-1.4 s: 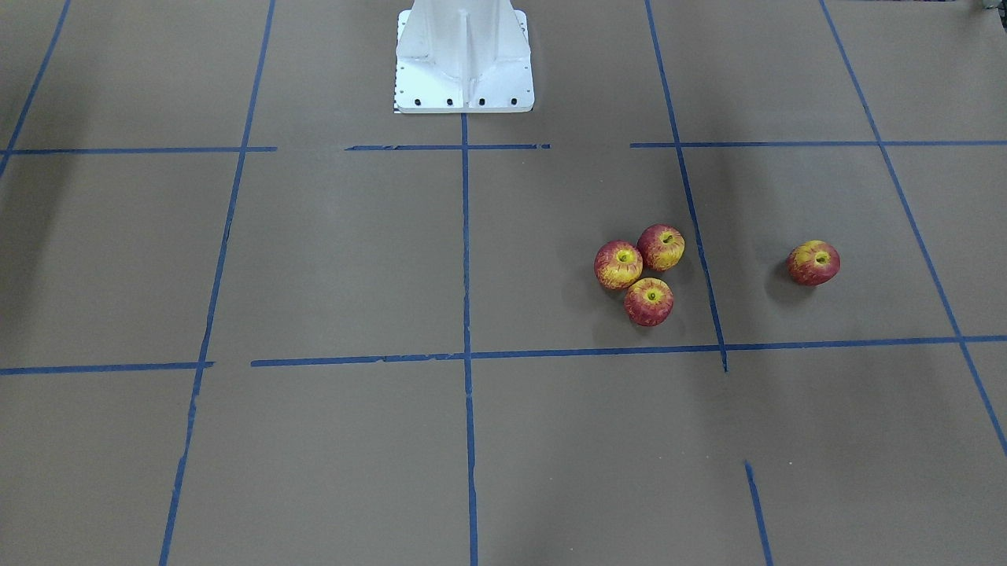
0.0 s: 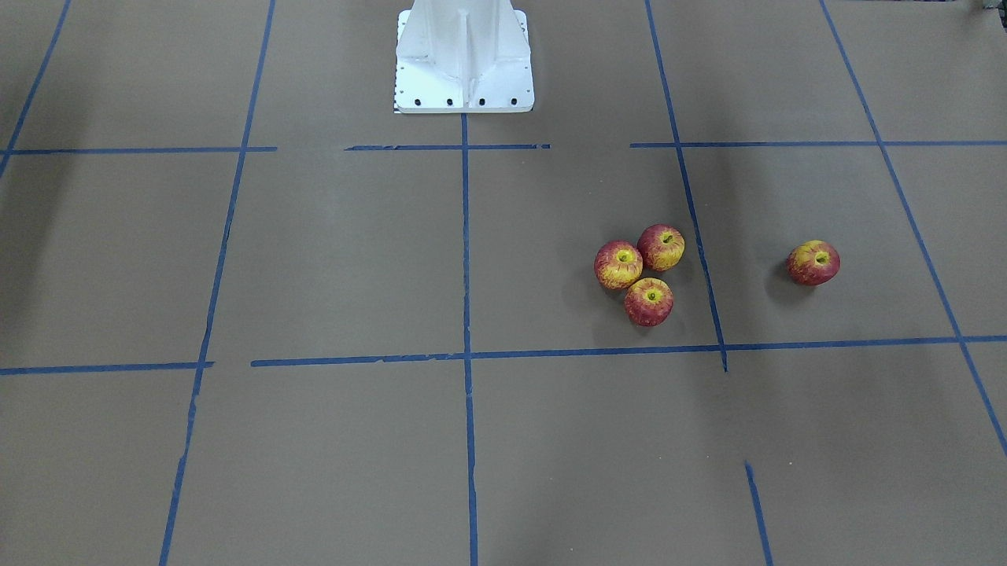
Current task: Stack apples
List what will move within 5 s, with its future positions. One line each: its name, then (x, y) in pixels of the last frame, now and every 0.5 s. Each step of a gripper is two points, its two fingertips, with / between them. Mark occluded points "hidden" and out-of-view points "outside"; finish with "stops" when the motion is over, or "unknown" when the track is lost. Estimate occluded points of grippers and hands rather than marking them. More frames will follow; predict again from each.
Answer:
red-yellow apple: (813, 263) (813, 263) (813, 263) (813, 263) (813, 263) (813, 263) (813, 263) (813, 263) (813, 263) (811, 261) (792, 253)
robot's left gripper: outside outside outside outside (959, 234)/(901, 225) (897, 254)/(843, 244) (865, 262)/(813, 249) (841, 265)/(791, 252) (841, 271)/(790, 259) (836, 274)/(790, 264) (805, 263)/(765, 255)

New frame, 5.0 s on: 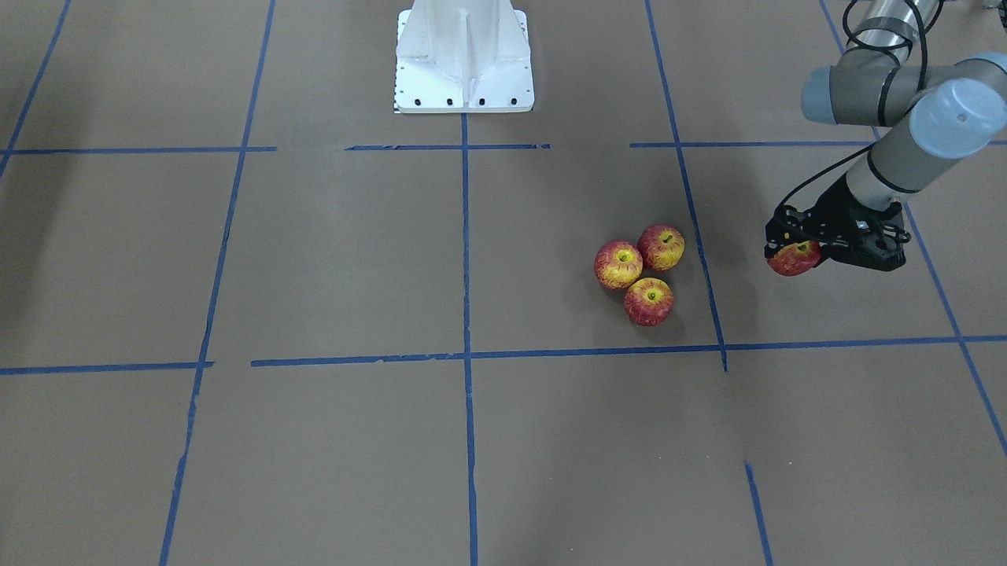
red-yellow apple: (793, 253) (752, 253) (712, 253) (671, 253) (666, 254) stops
robot's left gripper: (807, 263)/(766, 255) (738, 260)/(698, 258) (699, 263)/(660, 262) (683, 258)/(644, 259) (682, 260)/(643, 262) (677, 261)/(638, 263) (681, 260)/(635, 262) (700, 254)/(648, 255) (860, 241)/(798, 238) outside outside

